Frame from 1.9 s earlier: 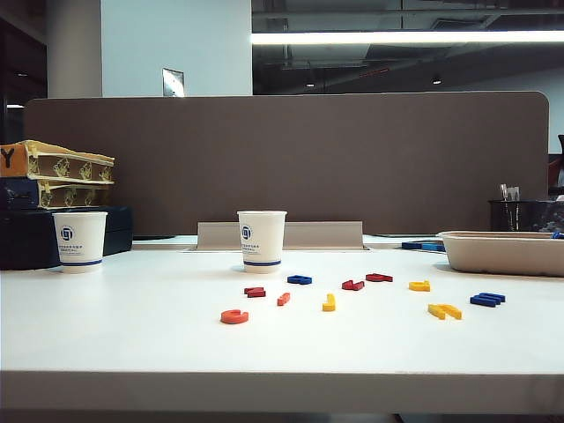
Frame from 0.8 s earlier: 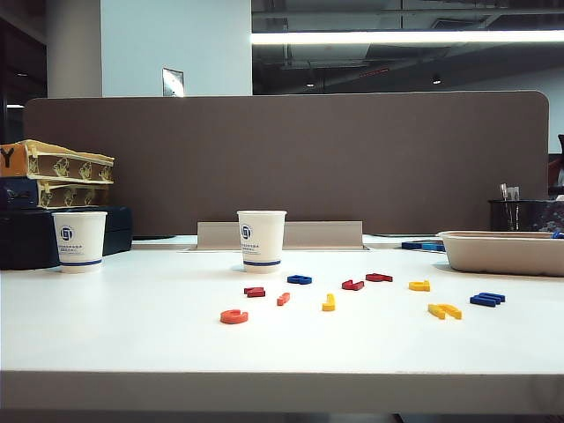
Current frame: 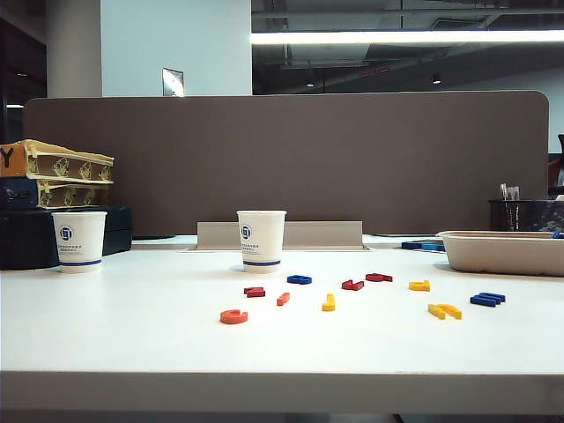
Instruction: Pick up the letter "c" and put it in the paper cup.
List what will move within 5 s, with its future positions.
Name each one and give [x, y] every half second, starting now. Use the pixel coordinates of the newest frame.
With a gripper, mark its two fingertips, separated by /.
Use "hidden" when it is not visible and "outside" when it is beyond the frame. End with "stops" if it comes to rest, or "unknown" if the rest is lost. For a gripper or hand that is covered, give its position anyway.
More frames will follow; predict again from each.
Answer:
robot's left gripper: outside outside [108, 93]/[114, 92] [192, 157]/[198, 157] [193, 188]/[206, 189] [207, 221]/[220, 223] [231, 242]/[246, 244] [237, 274]/[252, 277] [232, 298]/[247, 301] [228, 302]/[248, 307] [235, 293]/[254, 298]
robot's right gripper: outside outside outside [561, 48]/outside [519, 74]/[535, 75] [487, 100]/[503, 102] [478, 107]/[493, 109] [472, 111]/[487, 113] stops

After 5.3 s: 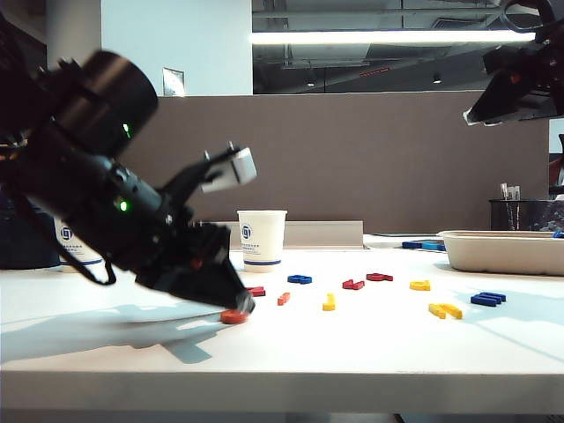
orange letter c: [234, 316] [224, 316] [226, 318] [224, 319] [221, 319] stops
robot's left gripper: [237, 302]/[256, 308] [251, 310]/[270, 317] [242, 314]/[261, 323] [238, 316]/[255, 325] [242, 315]/[250, 319] [237, 272]/[245, 275] [205, 245]/[213, 247] [194, 239]/[197, 239] [151, 258]/[152, 259] [184, 198]/[196, 199] [201, 242]/[214, 246]
robot's right gripper: [471, 119]/[486, 120] [472, 119]/[487, 120] [472, 119]/[487, 120] [474, 120]/[489, 120] [474, 120]/[490, 121] [474, 120]/[490, 121] [475, 115]/[491, 115] [475, 111]/[491, 112] [479, 109]/[494, 109] [485, 111]/[501, 112] [491, 91]/[507, 93]

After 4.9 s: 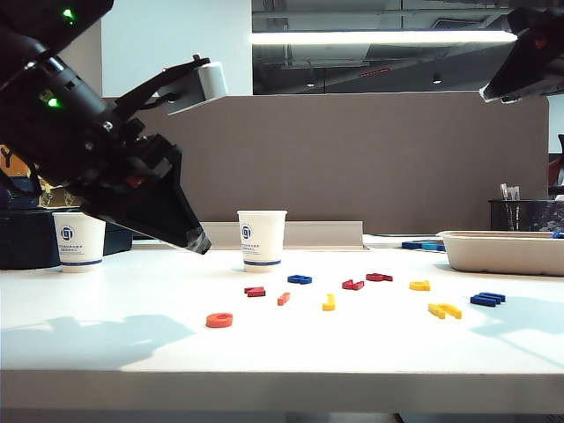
orange letter c: [219, 320] [219, 320] [219, 320] [219, 320] [219, 320] [219, 320] [219, 320] [219, 320] [219, 321] hidden [208, 322]
robot's left gripper: [197, 243]/[209, 246] [204, 251]/[217, 255] [210, 274]/[223, 279] [210, 280]/[226, 288] [213, 296]/[229, 304] [217, 293]/[233, 302] [217, 293]/[233, 301] [219, 299]/[235, 308] [222, 310]/[238, 319] [216, 312]/[232, 322] [215, 313]/[231, 323]
robot's right gripper: [488, 95]/[504, 96] [498, 77]/[514, 80] [509, 85]/[530, 89] [506, 94]/[531, 99] [506, 93]/[531, 98] [512, 108]/[537, 113] stops

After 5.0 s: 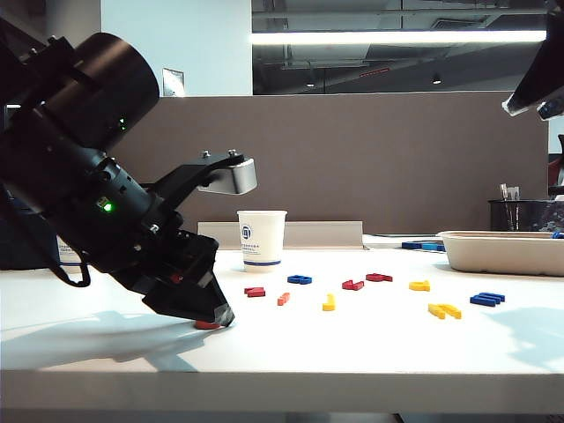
orange letter c: [208, 322] [208, 322] [208, 322] [208, 322] [209, 314] [216, 280] [230, 254] [244, 201] [235, 180] [240, 167] [241, 163]
robot's left gripper: [215, 313]/[231, 323] [214, 316]/[229, 326] [211, 319]/[226, 329] [212, 321]/[225, 328] [211, 314]/[223, 321] [225, 272]/[238, 277] [235, 249]/[248, 254] [252, 191]/[265, 195] [240, 177]/[253, 181] [239, 149]/[252, 153] [247, 143]/[259, 146]
robot's right gripper: [511, 107]/[541, 113] [511, 107]/[541, 113] [511, 107]/[541, 113] [511, 106]/[541, 112] [511, 106]/[541, 112] [511, 106]/[541, 112] [511, 105]/[540, 111] [502, 78]/[531, 84] [491, 50]/[520, 56] [486, 55]/[515, 61] [486, 56]/[514, 62]

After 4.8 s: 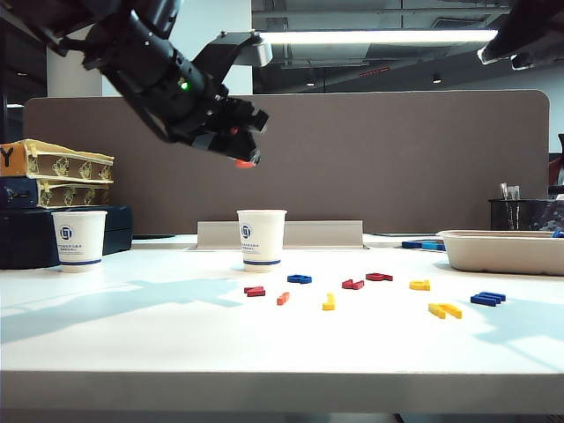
orange letter c: [245, 163] [236, 164] [244, 158] [259, 159] [261, 191] [255, 185] [254, 194] [258, 203] hidden hidden hidden
robot's left gripper: [247, 155]/[259, 158] [234, 151]/[246, 155] [243, 153]/[254, 157] [259, 149]/[270, 153] [264, 189]/[275, 193] [251, 178]/[261, 181] [255, 188]/[265, 190] [257, 200]/[268, 202] [263, 199]/[273, 201] [260, 203]/[277, 206] [260, 197]/[276, 200]
robot's right gripper: [486, 55]/[515, 61] [477, 60]/[505, 66] [453, 61]/[479, 66] [432, 87]/[457, 91] [430, 99]/[454, 103] [430, 100]/[454, 104] [429, 104]/[454, 107] stops

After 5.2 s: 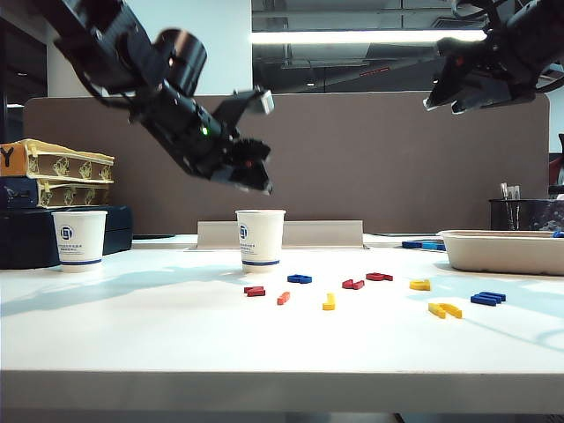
robot's left gripper: [256, 187]/[272, 190] [237, 166]/[252, 169] [211, 146]/[225, 148] [181, 96]/[196, 97] [144, 81]/[160, 80] [113, 50]/[129, 48] [58, 44]/[74, 39] [16, 35]/[24, 31] [6, 36]/[14, 31] [2, 36]/[7, 33] outside
robot's right gripper: [430, 105]/[455, 109] [437, 69]/[462, 75] [459, 30]/[486, 38] outside/[514, 0] outside outside outside outside stops

